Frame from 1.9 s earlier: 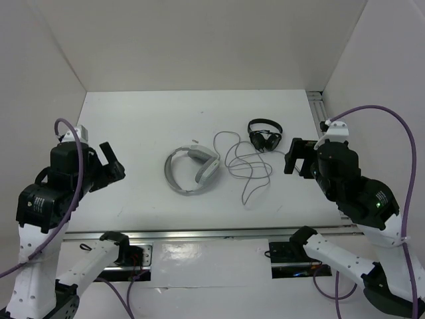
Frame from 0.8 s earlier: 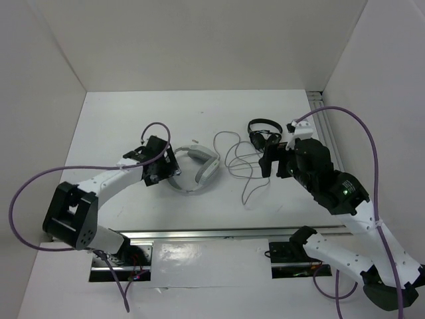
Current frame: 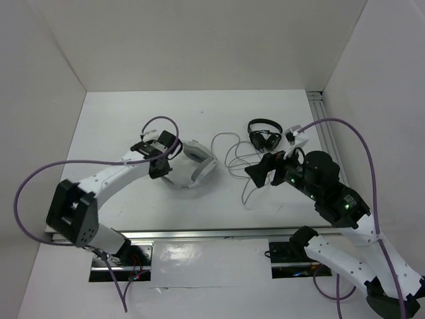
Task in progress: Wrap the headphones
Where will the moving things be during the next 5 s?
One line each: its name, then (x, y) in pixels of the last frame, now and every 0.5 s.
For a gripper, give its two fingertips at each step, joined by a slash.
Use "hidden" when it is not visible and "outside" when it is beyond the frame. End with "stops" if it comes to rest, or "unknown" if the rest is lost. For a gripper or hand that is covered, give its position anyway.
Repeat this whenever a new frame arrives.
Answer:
white headphones: (188, 164) (176, 122) (171, 116) (166, 121) (171, 139) (206, 175) (222, 190) (214, 169) (186, 112) (161, 87) (161, 111)
grey headphone cable: (246, 165) (246, 166) (246, 169) (245, 169) (245, 163) (247, 169) (247, 171) (246, 164) (218, 147) (209, 156) (209, 167)
robot's left gripper: (159, 173)/(160, 172) (132, 110)/(134, 110) (134, 123)/(136, 123) (129, 124)/(131, 123) (128, 139)/(130, 139) (189, 163)/(190, 164) (201, 167)/(202, 168) (182, 142)/(184, 143) (148, 111)/(150, 111) (117, 81)/(118, 81) (128, 114)/(130, 113)
robot's right gripper: (244, 166)/(264, 158) (218, 167)/(233, 151) (213, 142)/(224, 130) (213, 136)/(213, 136) (244, 113)/(244, 113) (238, 132)/(238, 132) (230, 138)/(230, 138) (206, 137)/(208, 132) (181, 148)/(181, 145) (184, 184)/(184, 184) (168, 178)/(168, 178)

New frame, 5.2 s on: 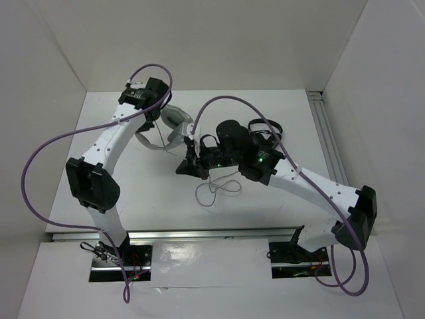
white headphones: (163, 128) (163, 129) (164, 132) (162, 138) (183, 149) (205, 152) (208, 145) (214, 151) (212, 143) (209, 139) (184, 118)
grey headphone cable: (209, 171) (207, 172) (205, 176) (205, 173) (217, 166) (229, 157) (225, 146) (223, 146) (221, 146) (218, 143) (191, 134)
robot's left gripper: (132, 130)/(133, 130) (133, 136)/(135, 135) (135, 139)/(136, 138) (130, 146)/(131, 146) (152, 158)/(153, 158) (168, 150)/(170, 150) (166, 134)/(168, 134) (184, 142)/(185, 142) (172, 139)/(174, 140) (177, 134)/(179, 134) (139, 112)/(141, 112)
robot's right gripper: (175, 172)/(175, 172) (174, 191)/(174, 191) (158, 206)/(158, 206) (173, 168)/(173, 168) (207, 129)/(207, 129) (223, 104)/(223, 104) (208, 101)/(208, 101) (207, 95)/(207, 95) (210, 94)/(210, 94) (211, 96)/(212, 95) (174, 155)/(175, 154)

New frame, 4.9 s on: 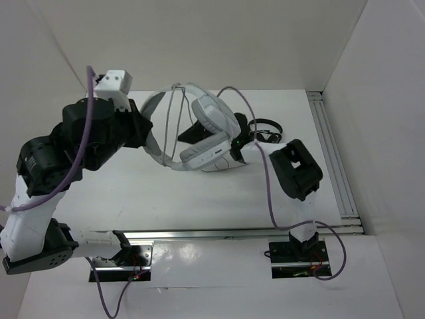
white headphones: (191, 127) (162, 85) (159, 113) (169, 150) (182, 164) (197, 160) (185, 152) (181, 100) (163, 87) (162, 120) (182, 152)
grey headphone cable: (196, 136) (174, 125) (174, 142) (183, 162) (190, 164) (204, 151) (185, 148) (178, 119) (170, 120) (167, 144) (184, 153)
robot's left gripper: (148, 121)/(150, 121) (125, 93)/(126, 92) (127, 121)/(128, 120) (140, 151)/(142, 151) (152, 163)/(154, 163) (163, 155)/(165, 155) (146, 143)/(147, 143) (145, 110)/(146, 110) (124, 92)/(126, 91) (133, 126)/(134, 126) (149, 149)/(150, 149)
robot's right gripper: (179, 139)/(179, 137) (178, 192)/(178, 192) (159, 210)/(159, 210) (168, 172)/(168, 172) (206, 129)/(206, 129) (213, 101)/(213, 100) (177, 130)/(178, 128) (165, 163)/(166, 160) (182, 201)/(182, 201) (164, 200)/(164, 200) (207, 134)/(207, 134)

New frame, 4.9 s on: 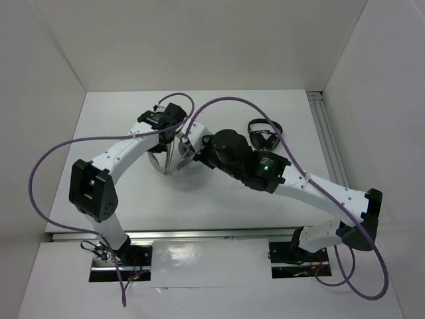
white headphones: (177, 152) (208, 157) (203, 158) (195, 138) (182, 105) (167, 90) (154, 85) (162, 126) (191, 167) (204, 188) (208, 179)
grey headphone cable: (179, 154) (211, 152) (207, 148) (189, 139) (173, 121) (161, 112) (153, 110) (158, 138) (187, 163) (201, 175) (202, 167)
robot's left gripper: (147, 149)/(148, 150) (174, 151)/(176, 152) (171, 141)/(173, 142) (161, 132)/(163, 132) (134, 95)/(136, 95) (121, 90)/(123, 90) (117, 92)/(118, 92) (131, 129)/(132, 129) (161, 161)/(162, 161) (179, 173)/(181, 174) (171, 158)/(173, 159)
robot's right gripper: (197, 145)/(197, 145) (230, 103)/(230, 103) (205, 107)/(206, 106) (165, 156)/(166, 151) (160, 177)/(160, 173) (169, 197)/(169, 196) (172, 219)/(172, 219) (170, 207)/(170, 207) (213, 132)/(213, 132) (238, 118)/(238, 118) (225, 126)/(225, 126)

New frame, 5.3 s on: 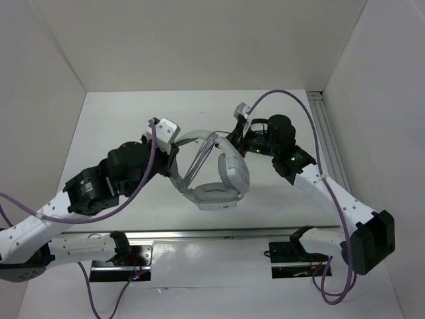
white headphones: (209, 170) (224, 163) (225, 160) (220, 155) (216, 151) (214, 150) (213, 151) (213, 150) (213, 149) (206, 152) (199, 146)
grey headphone cable: (201, 160) (212, 154) (214, 152) (208, 147) (202, 143) (201, 143) (201, 144) (201, 144) (203, 146) (196, 151) (188, 145)
robot's left gripper: (176, 146)/(178, 147) (189, 139)/(190, 140) (189, 138)/(191, 139) (180, 134)/(181, 134) (176, 135)/(178, 135) (177, 137)/(178, 138) (178, 139)/(179, 140) (175, 139)/(176, 139) (179, 145)/(180, 145) (175, 150)/(176, 150) (166, 143)/(168, 143)
robot's right gripper: (216, 143)/(216, 143) (208, 161)/(210, 154) (209, 170)/(214, 158) (211, 164)/(214, 160) (211, 165)/(218, 155) (209, 161)/(215, 152) (203, 149)/(208, 141) (200, 152)/(201, 150) (199, 170)/(200, 169) (197, 184)/(200, 181) (199, 183)/(203, 177)

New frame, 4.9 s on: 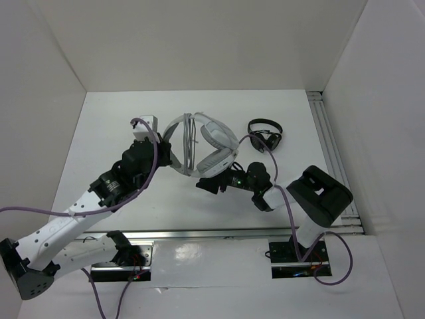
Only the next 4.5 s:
white headphones: (201, 146) (196, 151) (195, 165) (196, 176) (198, 167) (202, 154) (204, 150) stops
grey headphone cable: (189, 144) (185, 150) (185, 163) (187, 174) (189, 166) (196, 153) (198, 149) stops
robot's left gripper: (167, 143)/(169, 143) (162, 148)/(164, 148) (162, 161)/(164, 161) (165, 172)/(166, 172) (170, 170)/(171, 170) (178, 154)/(179, 154) (168, 153)/(188, 150) (161, 153)/(182, 148) (142, 148)/(166, 145) (115, 189)/(136, 191)
robot's right gripper: (197, 183)/(200, 179) (216, 172)/(224, 163) (243, 159)/(257, 153) (248, 158)/(263, 152) (243, 161)/(256, 153) (232, 173)/(244, 163) (228, 174)/(245, 162) (231, 170)/(248, 157) (250, 155)/(272, 146) (291, 176)/(311, 165)

